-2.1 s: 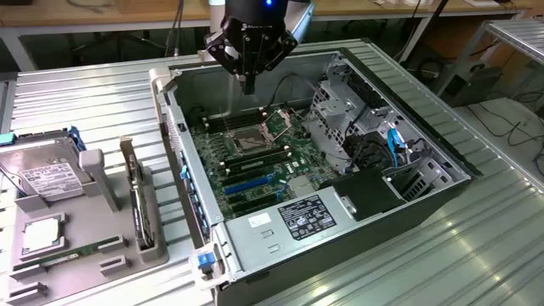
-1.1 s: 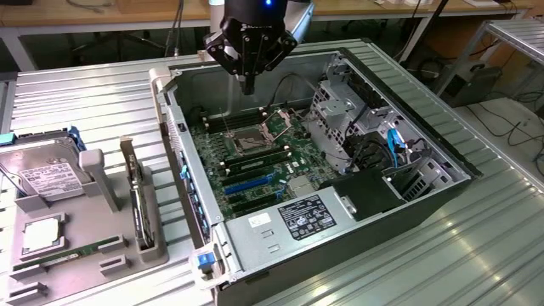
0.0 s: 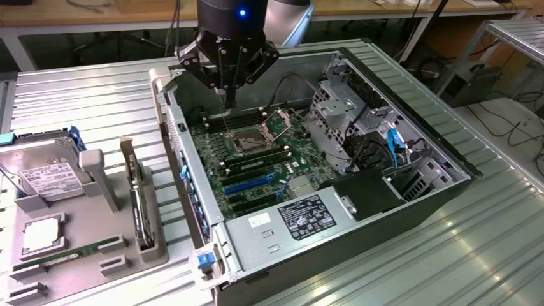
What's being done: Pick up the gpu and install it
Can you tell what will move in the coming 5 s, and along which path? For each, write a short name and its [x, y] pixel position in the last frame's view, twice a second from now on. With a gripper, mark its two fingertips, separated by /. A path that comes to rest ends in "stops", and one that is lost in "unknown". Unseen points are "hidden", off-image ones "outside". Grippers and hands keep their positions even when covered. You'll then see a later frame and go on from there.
gripper: [277, 101]/[277, 101] [265, 106]/[265, 106] [254, 110]/[253, 110] [238, 116]/[237, 116] [224, 120]/[223, 120] [209, 125]/[208, 125] [194, 130]/[193, 130] [183, 137]/[183, 137] stops

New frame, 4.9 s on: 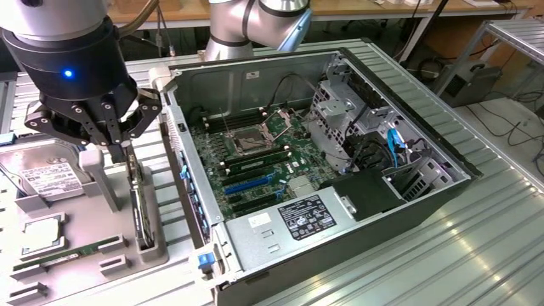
gripper: [180, 140]/[180, 140] [183, 140]/[178, 140] [192, 139]/[168, 141] [190, 145]/[167, 147] [191, 150]/[169, 153] [192, 157]/[170, 159] [193, 163]/[171, 166] [193, 167]/[172, 169] [194, 171]/[173, 174] [194, 175]/[174, 177] [195, 178]/[174, 181]

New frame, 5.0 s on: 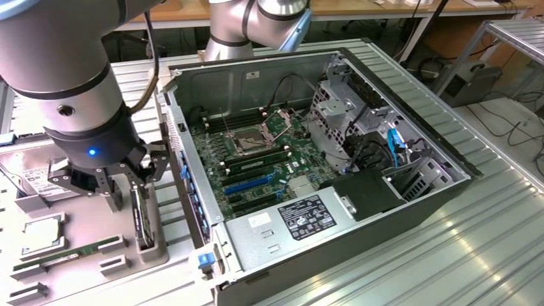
gripper: [195, 178]/[174, 181] [195, 182]/[175, 184] [195, 183]/[175, 186] [195, 183]/[175, 185] [195, 185]/[176, 188] [195, 185]/[176, 187] [195, 186]/[176, 188] [196, 188]/[176, 189] stops

